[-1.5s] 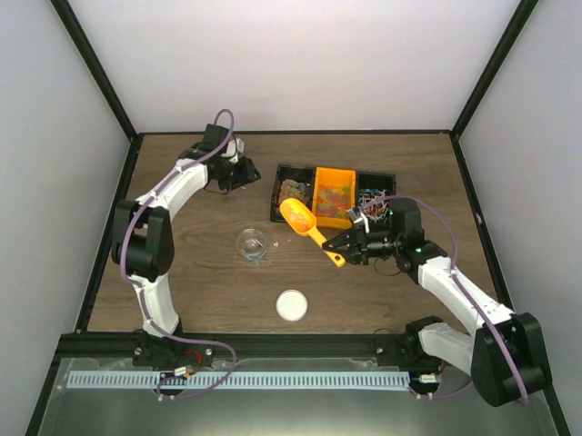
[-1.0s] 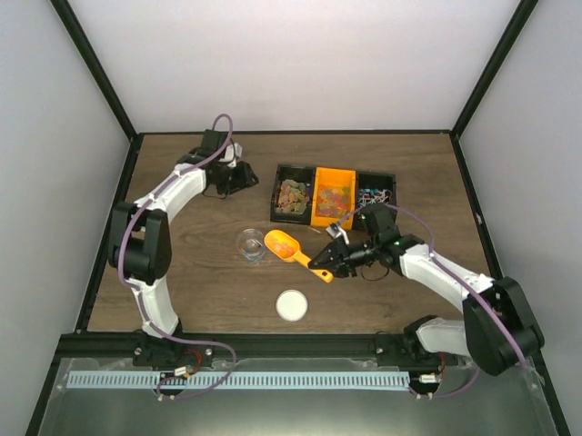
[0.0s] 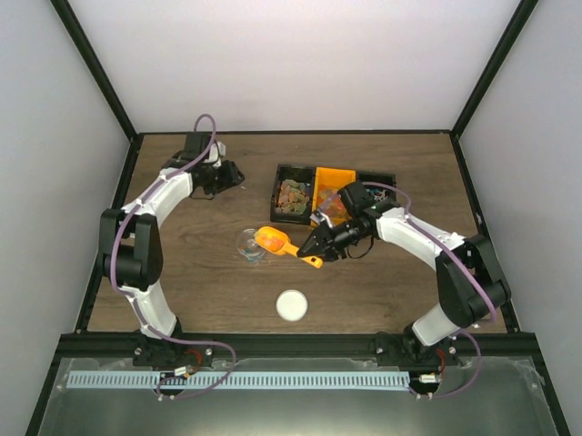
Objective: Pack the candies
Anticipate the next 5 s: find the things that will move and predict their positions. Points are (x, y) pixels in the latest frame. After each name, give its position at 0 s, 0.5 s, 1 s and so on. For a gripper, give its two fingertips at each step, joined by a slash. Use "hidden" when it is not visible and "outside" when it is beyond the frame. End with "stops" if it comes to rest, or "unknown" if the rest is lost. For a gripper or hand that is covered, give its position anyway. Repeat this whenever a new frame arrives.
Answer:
orange plastic scoop: (282, 244) (282, 243) (282, 241) (282, 238) (282, 236) (280, 232) (276, 222) (294, 210) (311, 202) (307, 199) (306, 196)
robot's left gripper: (230, 183)/(242, 178) (228, 187)/(240, 182) (226, 187)/(238, 182) (226, 189)/(237, 184) (222, 188)/(234, 182) (222, 191)/(234, 185) (220, 190)/(236, 181) (238, 178)/(245, 171) (260, 164)/(270, 157) (278, 177)/(285, 171) (281, 172)/(283, 170)
robot's right gripper: (298, 255)/(302, 258) (297, 256)/(301, 258) (296, 251)/(301, 253) (293, 247)/(299, 249) (292, 242)/(298, 242) (291, 244)/(297, 244) (287, 236)/(293, 236) (303, 224)/(307, 226) (323, 213)/(327, 215) (324, 217)/(326, 220) (325, 217)/(327, 220)

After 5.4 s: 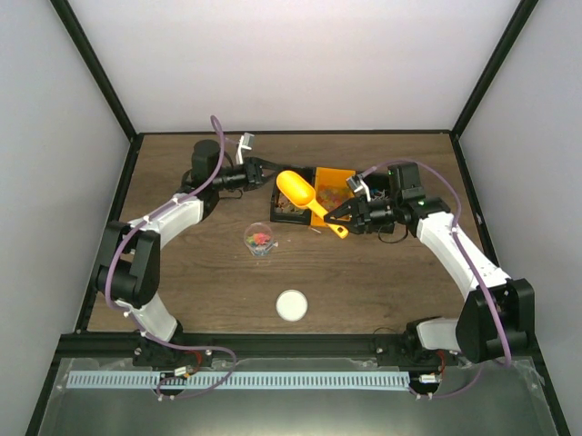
orange plastic scoop: (306, 198) (306, 199) (306, 200) (307, 199) (309, 196) (311, 192) (313, 180) (316, 167) (319, 160) (323, 159) (330, 162)
robot's left gripper: (282, 169)/(283, 168) (283, 170)/(284, 169) (283, 173)/(284, 171) (283, 174)/(283, 174) (284, 172)/(284, 172) (282, 169)/(282, 169) (276, 150)/(276, 150) (283, 150)/(283, 150) (287, 152)/(287, 152) (288, 155)/(290, 149) (263, 172)/(270, 154)
robot's right gripper: (326, 219)/(327, 221) (326, 219)/(327, 222) (326, 220)/(327, 222) (326, 220)/(327, 223) (325, 216)/(327, 222) (341, 191)/(352, 200) (358, 170)/(363, 186) (353, 157)/(357, 173) (350, 159)/(352, 167) (350, 159)/(351, 163) (366, 143)/(368, 146)

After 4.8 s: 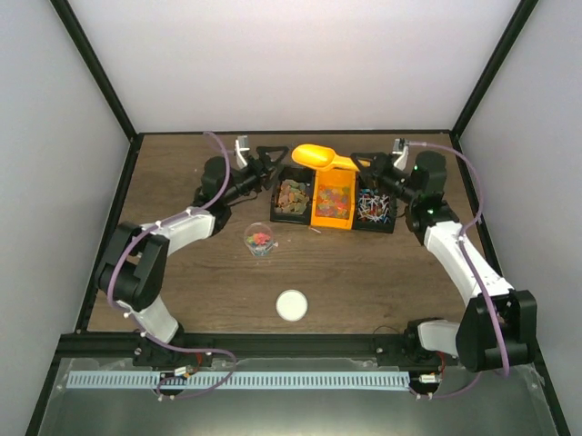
orange plastic scoop: (325, 159) (337, 165) (349, 172) (349, 172) hidden hidden hidden hidden hidden hidden (337, 203)
robot's left gripper: (282, 164)/(287, 148) (259, 163)/(274, 146) (262, 180)/(282, 174) (274, 195)/(279, 194) (272, 196)/(282, 192) (272, 192)/(288, 187) (274, 195)/(291, 189) stops
robot's right gripper: (354, 155)/(355, 159) (366, 149)/(371, 151) (358, 164)/(364, 165) (356, 166)/(363, 167) (349, 176)/(355, 176) (339, 179)/(345, 178) (330, 182)/(336, 179) (327, 199)/(332, 195) (318, 200)/(324, 198) (328, 199)/(334, 199) (346, 202)/(350, 204)

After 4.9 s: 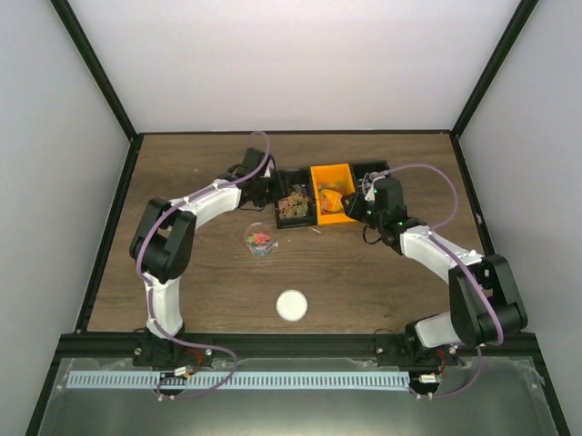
orange plastic scoop: (336, 202) (338, 207) (340, 212) (341, 206) (342, 201) (347, 202) (349, 204) (354, 196) (362, 186) (359, 186) (337, 183)
black and orange three-bin candy tray: (334, 194) (334, 198) (334, 203) (335, 203) (335, 203) (339, 203) stops
robot's left gripper: (276, 195)/(292, 189) (276, 195)/(292, 189) (276, 195)/(291, 189) (276, 195)/(291, 189) (277, 196)/(292, 189) (279, 197)/(294, 190) (280, 195)/(295, 188) (282, 186)/(297, 179) (274, 184)/(289, 177) (277, 182)/(292, 175) (270, 182)/(284, 174)
robot's right gripper: (342, 201)/(347, 202) (354, 208)/(357, 211) (354, 207)/(357, 210) (352, 201)/(356, 204) (360, 195)/(363, 199) (373, 201)/(375, 204) (376, 202)/(377, 206) (375, 203)/(375, 206) (386, 182)/(389, 186) (376, 185)/(381, 187) (342, 178)/(348, 178)

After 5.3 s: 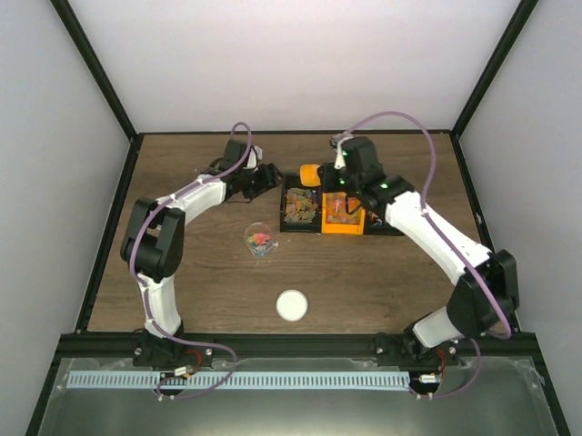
orange plastic scoop: (315, 175) hidden hidden hidden hidden hidden (291, 203) (289, 205) (287, 207) stops
black and orange three-bin candy tray: (343, 203) (349, 203) (352, 203) (351, 204) (349, 204) (345, 204) (331, 204) (328, 204) (328, 204) (326, 207) (324, 213)
clear glass jar: (260, 239) (260, 239) (260, 239) (260, 239) (260, 239) (260, 239) (254, 242) (253, 243) stops
robot's right gripper: (319, 170)/(325, 170) (307, 186)/(313, 184) (303, 195)/(308, 192) (294, 198)/(300, 195) (300, 198)/(306, 196) (297, 201)/(303, 199) (293, 202)/(299, 201) (293, 199)/(299, 199) (284, 207)/(290, 205) (291, 203)/(297, 203) (293, 201)/(299, 203)

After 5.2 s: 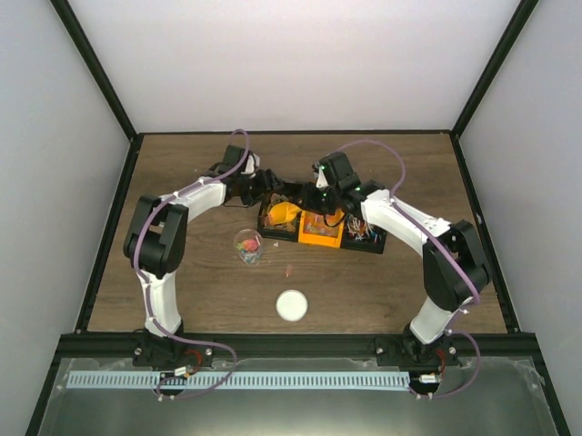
orange plastic scoop: (287, 212) (288, 216) (288, 215) (291, 219) (321, 195) (339, 183) (342, 186) (340, 187) (336, 186) hidden hidden
black and orange three-bin candy tray: (323, 215) (325, 216) (325, 216) (326, 216) (326, 216) (326, 216) (326, 216) (327, 213) (330, 208) stops
robot's left gripper: (267, 195)/(282, 185) (270, 195)/(285, 185) (269, 189)/(286, 178) (263, 181)/(281, 169) (261, 180)/(279, 169) (262, 181)/(280, 177) (267, 191)/(276, 191) (272, 190)/(274, 190) (273, 186)/(275, 186) stops
robot's right gripper: (293, 202)/(298, 203) (301, 207)/(305, 210) (304, 203)/(308, 206) (308, 208)/(312, 211) (335, 172)/(340, 175) (350, 177)/(356, 178) (351, 178)/(357, 179) (340, 178)/(347, 179) (335, 175)/(342, 175) (331, 185)/(337, 182) (327, 195)/(333, 192)

